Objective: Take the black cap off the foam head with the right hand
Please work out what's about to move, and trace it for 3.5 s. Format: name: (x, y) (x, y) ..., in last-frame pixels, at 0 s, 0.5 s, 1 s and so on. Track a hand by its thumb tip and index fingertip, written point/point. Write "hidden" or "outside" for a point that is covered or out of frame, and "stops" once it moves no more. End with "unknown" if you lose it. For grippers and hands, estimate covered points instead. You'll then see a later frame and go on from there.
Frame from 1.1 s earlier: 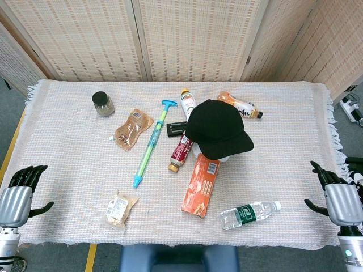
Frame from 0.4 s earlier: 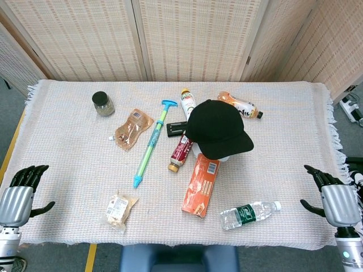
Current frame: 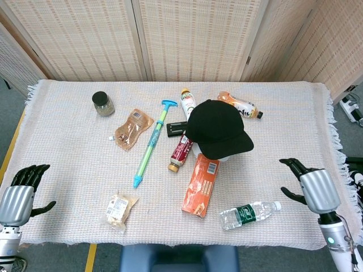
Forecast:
black cap: (218, 129) (218, 129) (218, 129) (218, 124) (222, 113) (236, 104) (259, 122) (266, 145)
left robot hand: (56, 202)/(50, 165) (54, 203)/(49, 166) (54, 204)/(48, 167) (54, 204)/(49, 167) (57, 204)/(52, 167) (59, 204)/(55, 168) (62, 205)/(58, 169) (63, 207)/(60, 169)
right robot hand: (281, 188)/(280, 160) (253, 172)/(246, 146) (232, 159)/(224, 138) (230, 142)/(228, 131) (236, 120)/(235, 108) (250, 106)/(248, 93) (274, 122)/(271, 108) (279, 148)/(276, 136)

